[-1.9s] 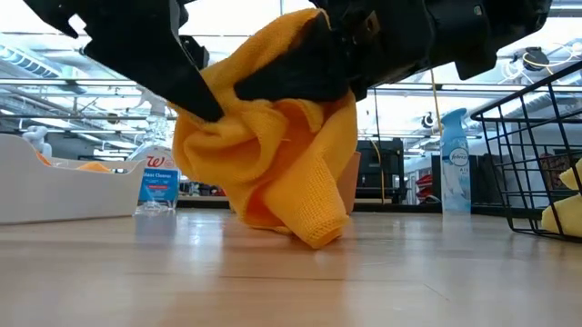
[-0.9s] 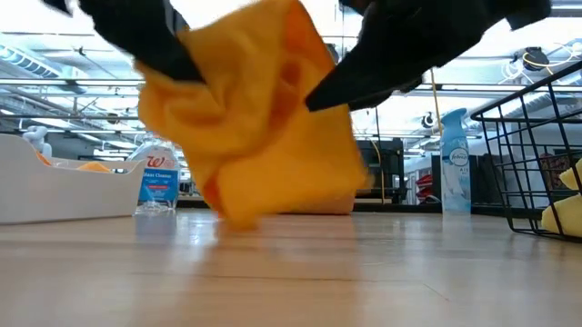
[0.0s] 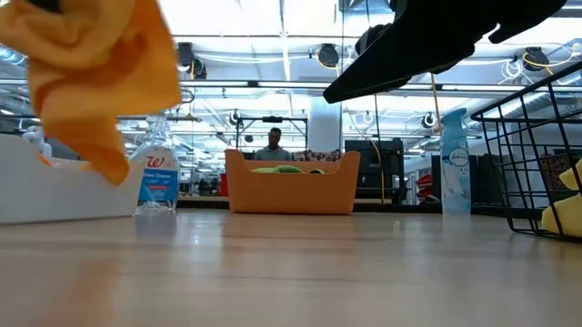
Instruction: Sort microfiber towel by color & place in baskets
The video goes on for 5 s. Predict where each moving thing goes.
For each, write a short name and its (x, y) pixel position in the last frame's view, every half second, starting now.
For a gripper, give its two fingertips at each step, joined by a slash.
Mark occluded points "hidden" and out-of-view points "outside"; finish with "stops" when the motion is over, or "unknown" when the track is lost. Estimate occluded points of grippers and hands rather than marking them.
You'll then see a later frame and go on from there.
orange microfiber towel: (91, 64) (79, 84) (76, 96) (92, 95) (77, 108) (56, 128) (52, 142) (64, 150) (55, 145) stops
robot's left gripper: (62, 30)/(61, 29) (44, 42)/(44, 41) (50, 42)/(51, 42) (73, 63)/(74, 63) (74, 60)/(74, 59) outside (30, 123)/(32, 122) (66, 153)/(67, 151) (17, 147)/(16, 140) (32, 122)/(34, 108) (61, 112)/(64, 97)
robot's right gripper: (341, 85)/(326, 96) (340, 86)/(326, 96) (327, 94)/(317, 97) (316, 119)/(308, 114) (312, 117)/(308, 115) (313, 117)/(309, 116) (310, 112)/(306, 111) (310, 112)/(306, 112) (314, 118)/(310, 117) stops

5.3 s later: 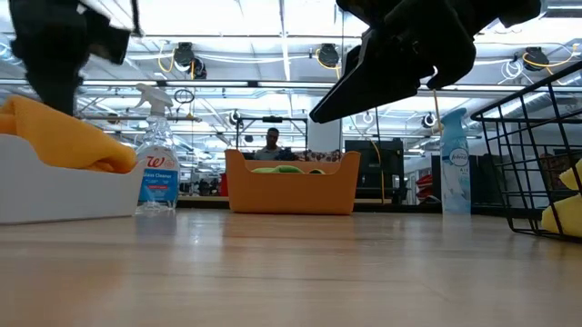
orange microfiber towel: (56, 144) (55, 150) (53, 155) (53, 156) (55, 159) (56, 161) (55, 160) (51, 158) (53, 156) (54, 157) (64, 159)
robot's left gripper: (68, 127)/(67, 120) (49, 178)/(49, 178) (37, 143)/(36, 143) (23, 146)/(20, 145) (8, 190)/(6, 190) (19, 142)/(17, 142) (90, 156)/(89, 157) (88, 197)/(88, 198) (89, 128)/(89, 128) (45, 157)/(45, 157) (73, 178)/(73, 178)
robot's right gripper: (315, 117)/(310, 117) (315, 118)/(310, 118) (315, 118)/(310, 118) (316, 119)/(311, 119) (323, 134)/(317, 133) (321, 132)/(316, 130) (314, 121)/(309, 120) (316, 124)/(311, 122) (320, 128)/(314, 125) (317, 121)/(310, 119) (317, 122)/(310, 119)

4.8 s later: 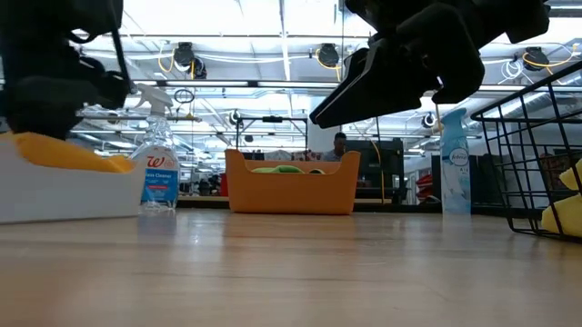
orange microfiber towel: (58, 160) (73, 157) stops
white plastic basket: (61, 183) (76, 183) stops
robot's left gripper: (51, 180)/(51, 180) (64, 145)/(64, 145) (155, 136)/(155, 136) (167, 164)/(167, 164) (176, 144)/(176, 144) (202, 47)/(202, 47) (171, 63)/(171, 62) (154, 84)/(154, 84) (142, 82)/(141, 82) (144, 76)/(144, 76) (149, 89)/(149, 89)
robot's right gripper: (317, 122)/(310, 119) (323, 115)/(314, 114) (319, 101)/(310, 102) (322, 101)/(312, 102) (337, 71)/(326, 76) outside/(369, 3) (433, 5)/(432, 5) (467, 36)/(467, 36) (478, 60)/(478, 60) (482, 60)/(482, 60) (482, 64)/(482, 64)

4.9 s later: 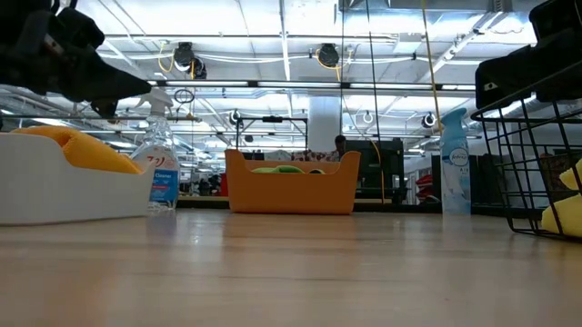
robot's left gripper: (148, 87)/(148, 86) (150, 90)/(149, 90) (149, 89)/(149, 89) (150, 89)/(150, 89) (150, 91)/(150, 90) (149, 91)/(149, 91) (148, 89)/(148, 89) (140, 74)/(140, 74) (144, 79)/(144, 79) stops
robot's right gripper: (482, 64)/(482, 64) (485, 62)/(485, 62) (498, 52)/(498, 52) (491, 49)/(491, 49) (480, 63)/(480, 63) stops

